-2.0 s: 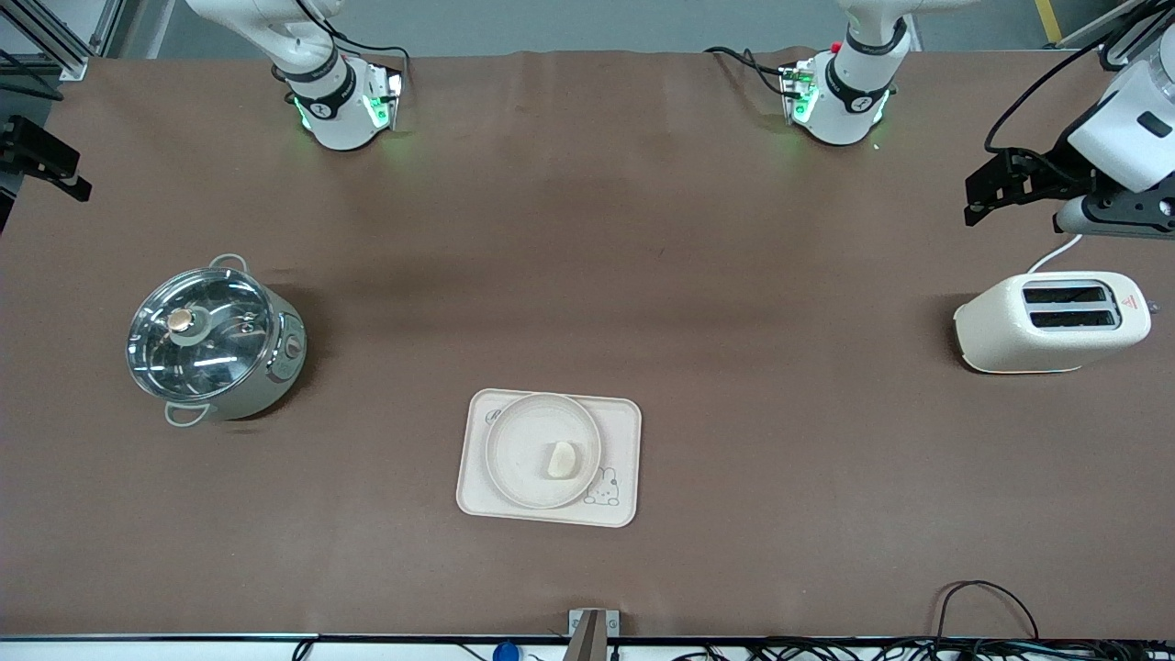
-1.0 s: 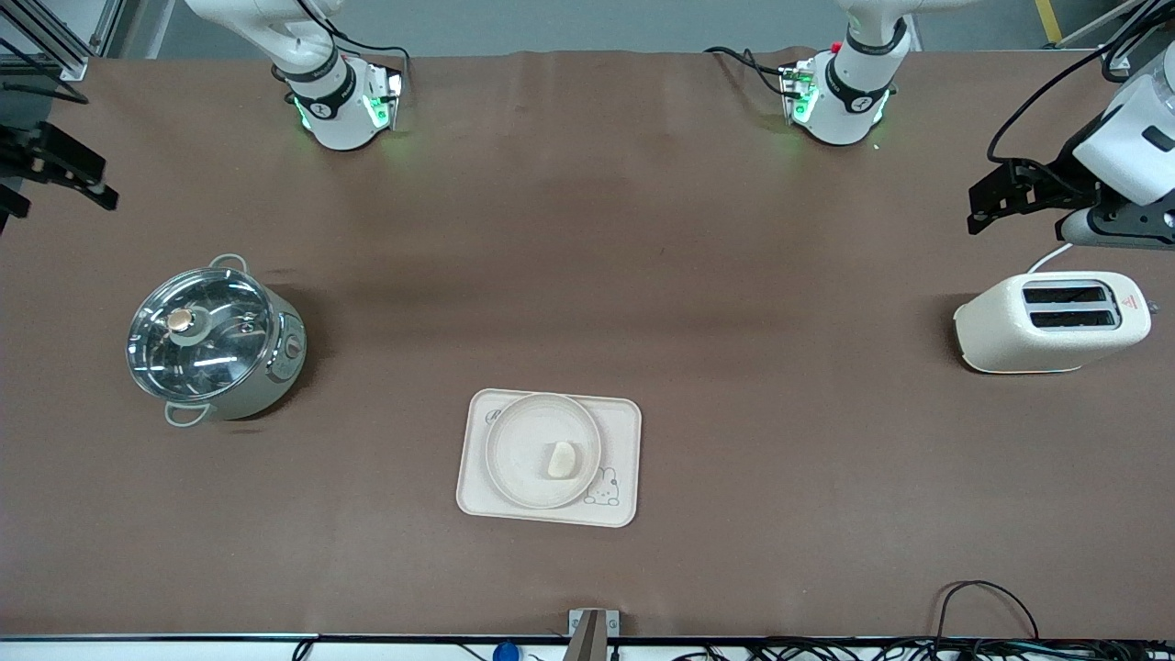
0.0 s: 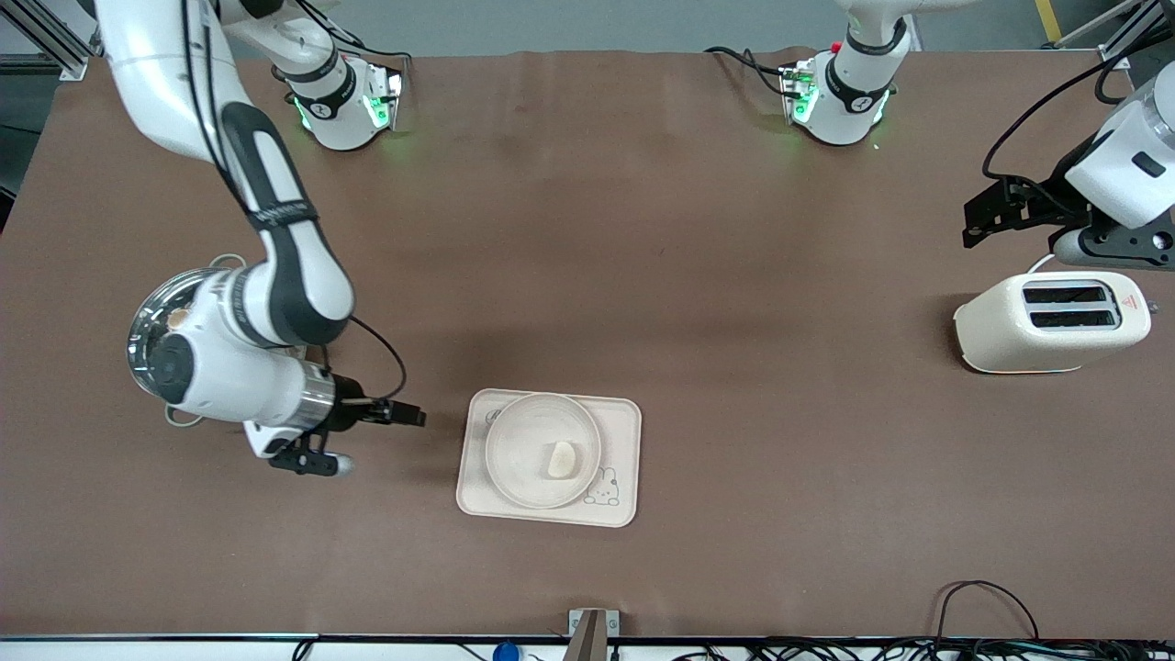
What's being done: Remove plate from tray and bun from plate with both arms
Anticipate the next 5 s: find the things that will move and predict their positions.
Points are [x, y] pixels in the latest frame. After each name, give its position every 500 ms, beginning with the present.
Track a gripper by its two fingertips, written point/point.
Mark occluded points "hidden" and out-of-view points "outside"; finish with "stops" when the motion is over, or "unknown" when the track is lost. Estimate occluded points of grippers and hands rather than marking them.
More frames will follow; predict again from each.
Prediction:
round cream plate: [543, 450] [543, 450] [543, 450] [543, 450] [543, 450] [545, 453] [552, 420] [546, 330] [562, 298] [559, 305] [560, 309]
small white bun: [562, 459] [562, 459] [562, 459] [562, 459] [562, 459] [564, 463] [573, 430] [567, 337] [582, 304] [579, 310] [581, 315]
robot's left gripper: [969, 241]/[1048, 247] [970, 241]/[1049, 247] [971, 241]/[1050, 247] [967, 246]/[1045, 251] [967, 246]/[1045, 252] [970, 252]/[1049, 257] [971, 252]/[1051, 258] [968, 252]/[1047, 258] [879, 297]/[950, 304] [738, 337]/[797, 330] [668, 354]/[720, 337]
robot's right gripper: [376, 415]/[420, 420] [433, 434]/[476, 437] [469, 433]/[508, 437] [478, 438]/[507, 441] [486, 442]/[502, 444] [493, 445]/[494, 445] [499, 420]/[501, 420] [492, 332]/[493, 331] [515, 303]/[516, 303] [510, 310]/[512, 310] [508, 316]/[534, 312]

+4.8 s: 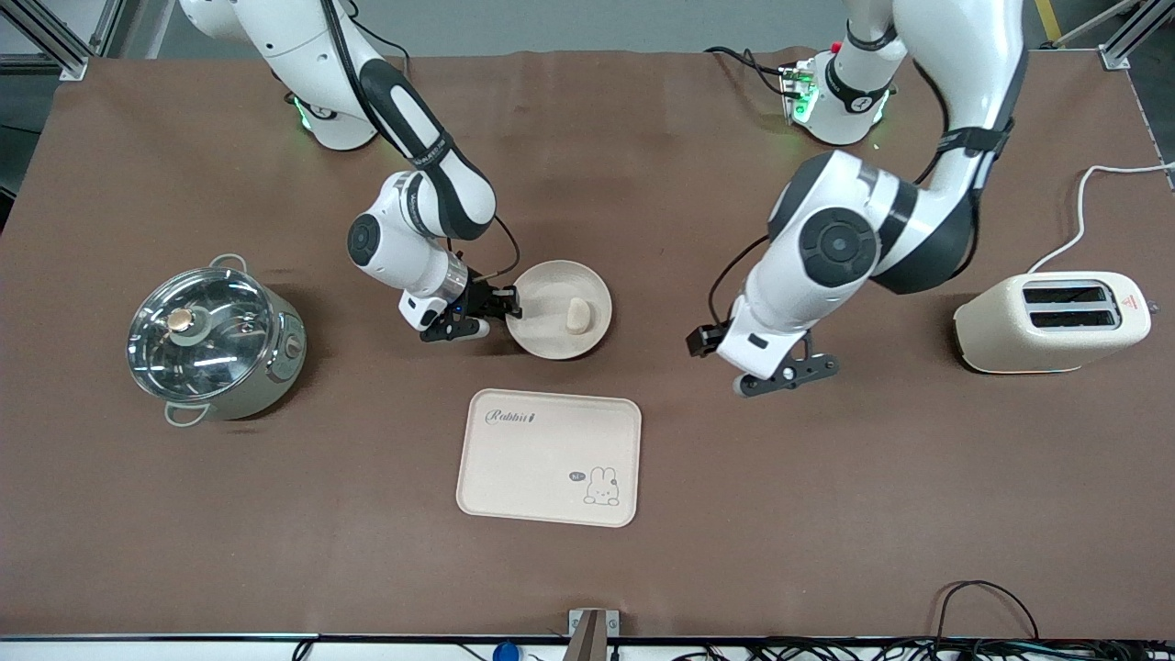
small white bun: [578, 314] [583, 315] hidden hidden hidden hidden hidden hidden hidden [837, 402] [837, 402]
robot's left gripper: [701, 351]/[757, 337] [616, 341]/[667, 328] [563, 318]/[611, 312] [562, 317]/[605, 314] [572, 319]/[604, 317] [578, 319]/[594, 318] [572, 321]/[587, 319] [689, 360]/[708, 353] [823, 401]/[839, 394] [827, 410]/[846, 401] [823, 425]/[868, 403]
robot's right gripper: [507, 316]/[519, 313] [493, 317]/[529, 310] [370, 338]/[413, 325] [169, 294]/[238, 280] [14, 242]/[102, 237] [11, 207]/[102, 199] outside/[67, 221] outside/[75, 244] outside/[83, 241] [3, 241]/[90, 238] [9, 241]/[97, 238]

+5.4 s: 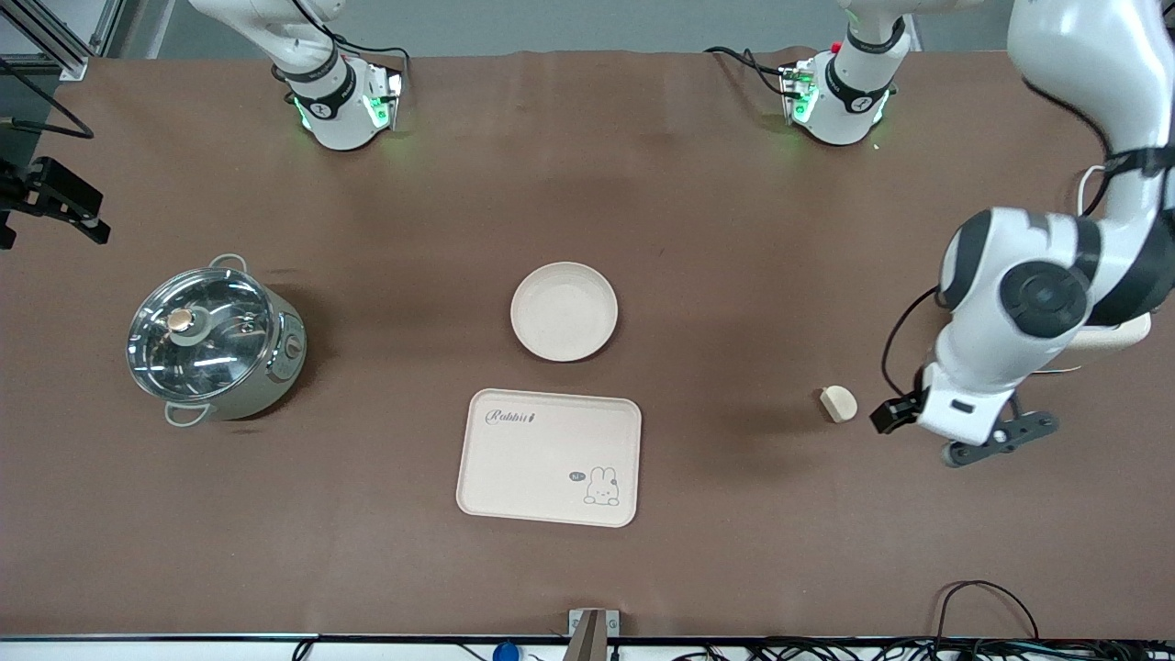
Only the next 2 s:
robot's left gripper: [886, 428]/[942, 406] [938, 386]/[1008, 370] [983, 279]/[1065, 276] [1020, 203]/[1105, 203] [1012, 203]/[1096, 203]

